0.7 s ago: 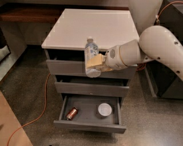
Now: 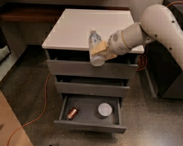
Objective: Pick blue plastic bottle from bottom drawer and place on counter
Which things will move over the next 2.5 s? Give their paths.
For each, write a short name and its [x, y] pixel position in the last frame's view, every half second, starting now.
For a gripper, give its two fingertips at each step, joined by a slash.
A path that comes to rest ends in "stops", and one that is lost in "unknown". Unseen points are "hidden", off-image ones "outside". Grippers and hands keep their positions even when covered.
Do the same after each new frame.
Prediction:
clear plastic bottle with blue label: [96, 48] [95, 43] [95, 38] [95, 34] [95, 34] [95, 36]
robot gripper: [91, 53]/[103, 59] [91, 48]/[103, 53] [90, 42]/[103, 47] [89, 38]/[102, 43] [89, 37]/[102, 41] [88, 36]/[102, 41]

